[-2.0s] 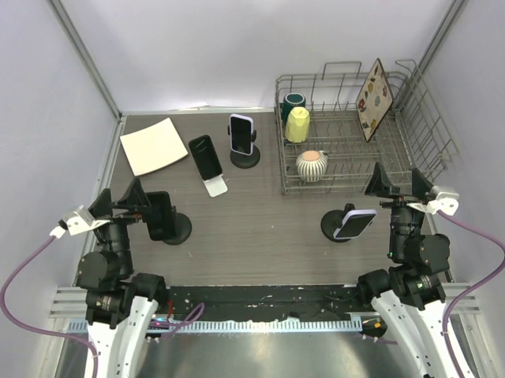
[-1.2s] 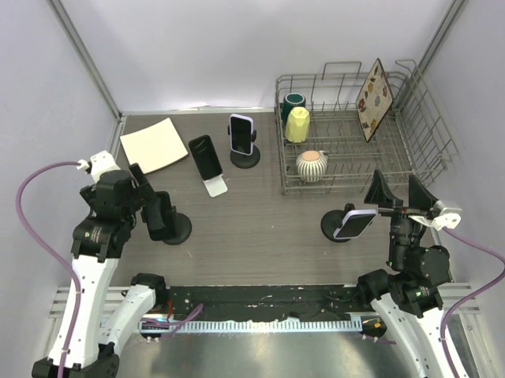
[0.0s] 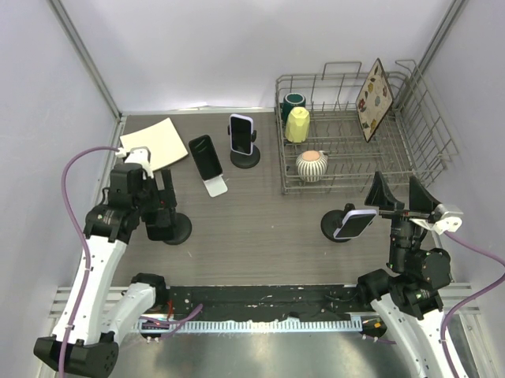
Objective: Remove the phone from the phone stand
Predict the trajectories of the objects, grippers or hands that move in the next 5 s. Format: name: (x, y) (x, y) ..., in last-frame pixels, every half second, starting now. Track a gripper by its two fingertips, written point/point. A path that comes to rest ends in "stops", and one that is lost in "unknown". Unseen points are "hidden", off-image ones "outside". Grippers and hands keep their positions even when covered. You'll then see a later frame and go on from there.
black phone: (159, 216) (173, 213) (201, 206) (230, 197) (238, 198) (238, 198) (238, 198) (238, 198) (238, 198) (236, 195) hidden
black round-base phone stand: (174, 226) (190, 223) (217, 217) (244, 212) (251, 215) stops
robot's left gripper: (143, 197)/(174, 194) (156, 194)/(181, 194) (207, 181)/(227, 191) (248, 177)/(259, 196) (254, 177)/(265, 202) (235, 159)/(257, 179) (212, 177)/(239, 184) (224, 189)/(250, 197) (235, 195)/(262, 202) (230, 189)/(257, 197) (228, 187)/(252, 196)
robot's right gripper: (378, 171)/(411, 174) (378, 171)/(410, 174) (333, 162)/(363, 151) (288, 184)/(305, 173) (288, 188)/(304, 176) (285, 189)/(301, 176) (258, 207)/(266, 192) (253, 211)/(256, 194) (250, 216)/(253, 201) (250, 218)/(255, 202) (252, 203)/(262, 186)

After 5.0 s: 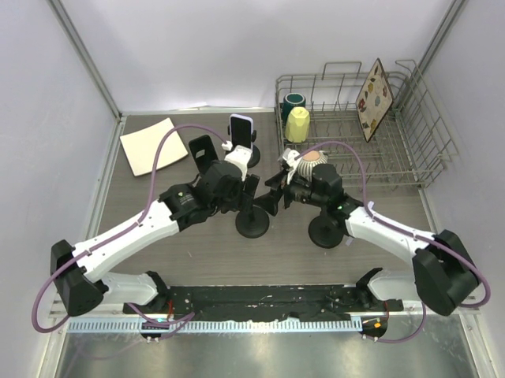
black round-base phone stand: (250, 217) (250, 218) (248, 220) (248, 225) (244, 227) (236, 225) (234, 226) (237, 225) (240, 225) (242, 222) (244, 218)
robot's left gripper: (228, 186)/(251, 196) (231, 186)/(248, 195) (233, 190)/(237, 192) (229, 195)/(232, 197) (226, 196)/(229, 198) (215, 193)/(219, 195) (219, 197)/(223, 199) (222, 200)/(226, 202) (222, 204)/(226, 205) (218, 205)/(222, 205) (212, 197)/(216, 196)
robot's right gripper: (253, 201)/(264, 184) (258, 197)/(272, 181) (255, 208)/(269, 190) (240, 219)/(252, 200) (236, 226)/(246, 211) (221, 216)/(226, 210) (223, 219)/(225, 215) (226, 217)/(230, 213) (228, 217)/(232, 212) (230, 215)/(235, 210) (232, 211)/(238, 206)

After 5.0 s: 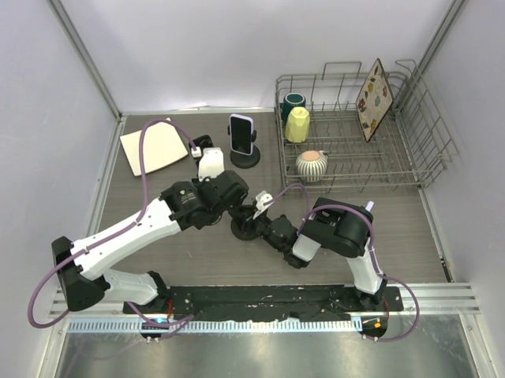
black phone: hidden hidden hidden (150, 216) hidden hidden (126, 217) hidden hidden hidden hidden
black round-base phone stand: (244, 218) (258, 200) (258, 200) (258, 200) (258, 200) (258, 200) (258, 200) (256, 198) (255, 196) stops
robot's left gripper: (211, 195)/(215, 195) (172, 184)/(177, 184) (162, 186)/(166, 186) (137, 210)/(141, 210) (119, 210)/(122, 210) (120, 212)/(135, 212) (118, 210)/(144, 205) (123, 204)/(151, 192) (148, 195)/(176, 187) (152, 194)/(181, 189) (153, 194)/(182, 189)
robot's right gripper: (232, 210)/(238, 206) (254, 201)/(259, 199) (254, 201)/(258, 199) (254, 201)/(258, 199) (254, 201)/(258, 200) (254, 201)/(258, 200) (253, 202)/(258, 200) (253, 202)/(258, 200) (248, 193)/(253, 192) (250, 193)/(264, 188) (253, 192)/(273, 184)

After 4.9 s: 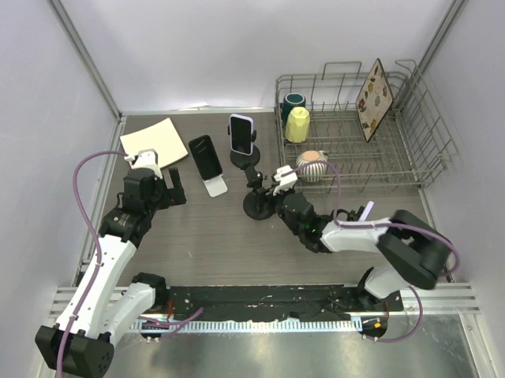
phone in lavender case: (360, 224) (360, 224) (360, 224) (360, 224) (360, 225) (359, 225) (352, 224) (352, 224) (352, 224) (352, 226) (312, 226)
black round-base phone stand: (332, 228) (332, 228) (332, 228) (332, 228) (333, 228) (332, 228) (327, 228) (327, 228) (327, 228) (326, 228) (288, 231)
robot's left gripper: (153, 194)/(182, 189) (154, 194)/(183, 189) (157, 195)/(186, 192) (160, 196)/(189, 194) (162, 195)/(192, 196) stops
robot's right gripper: (252, 193)/(272, 185) (270, 187)/(296, 175) (302, 177)/(334, 171) (347, 182)/(380, 186) (349, 196)/(371, 201) (354, 199)/(377, 204) (341, 210)/(363, 209) (333, 189)/(354, 188) (321, 206)/(338, 204) (324, 218)/(333, 216) (296, 225)/(301, 223)

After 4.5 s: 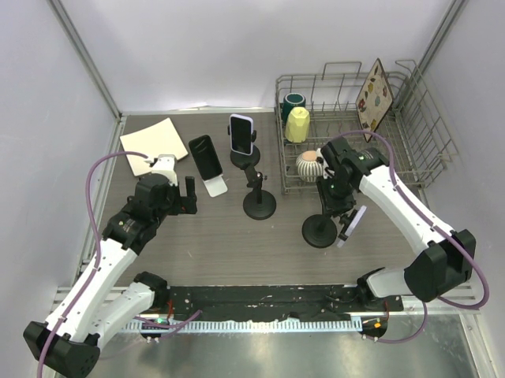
phone in lavender case: (352, 227) (308, 226) (268, 222) (248, 209) (248, 209) (248, 209) (248, 209) (248, 209) (240, 217) (238, 226) (243, 229)
black round-base phone stand: (325, 228) (285, 231) (249, 230) (231, 218) (231, 218) (231, 218) (231, 218) (231, 218) (229, 221) (235, 228) (243, 229)
robot's left gripper: (166, 195)/(195, 196) (165, 194)/(194, 196) (155, 193)/(185, 192) (153, 192)/(183, 191) (156, 192)/(186, 192) (171, 191)/(200, 193) (219, 184)/(246, 194) (232, 195)/(254, 211) (237, 213)/(239, 216) (233, 227)/(234, 230) (242, 227)/(243, 230)
robot's right gripper: (325, 218)/(332, 216) (293, 225)/(299, 223) (245, 220)/(250, 217) (227, 204)/(232, 201) (217, 199)/(235, 187) (231, 155)/(256, 145) (284, 160)/(314, 155) (282, 181)/(308, 173) (266, 201)/(286, 186) (254, 229)/(260, 209) (247, 235)/(247, 215)

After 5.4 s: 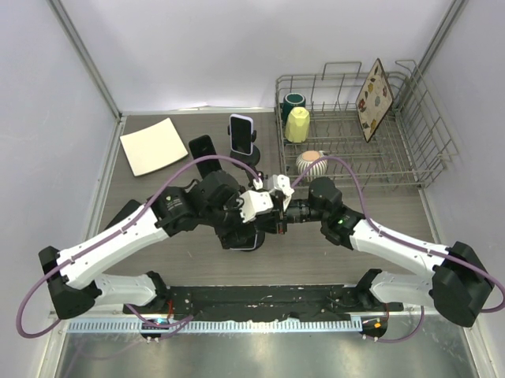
phone in lavender case: (243, 233) (222, 220) (207, 208) (209, 204) (213, 209) (211, 209) hidden hidden hidden hidden hidden
black round-base phone stand: (247, 232) (238, 226) (231, 220) (231, 217) (231, 218) (233, 219) (233, 220) (237, 226) (229, 228) (231, 229) (234, 230)
robot's left gripper: (238, 216)/(245, 240) (188, 177)/(219, 194) (139, 181)/(176, 180) (144, 183)/(180, 182) (167, 184)/(202, 183) (185, 195)/(218, 192) (200, 200)/(219, 199) (209, 201)/(213, 201) (204, 201)/(208, 201) (206, 201)/(211, 202) (208, 200)/(212, 201)
robot's right gripper: (246, 226)/(246, 224) (231, 217)/(232, 214) (205, 204)/(208, 202) (202, 200)/(219, 195) (212, 184)/(239, 177) (262, 182)/(288, 178) (253, 194)/(276, 186) (236, 210)/(255, 195) (227, 228)/(239, 209) (220, 230)/(230, 214) (222, 218)/(224, 214)

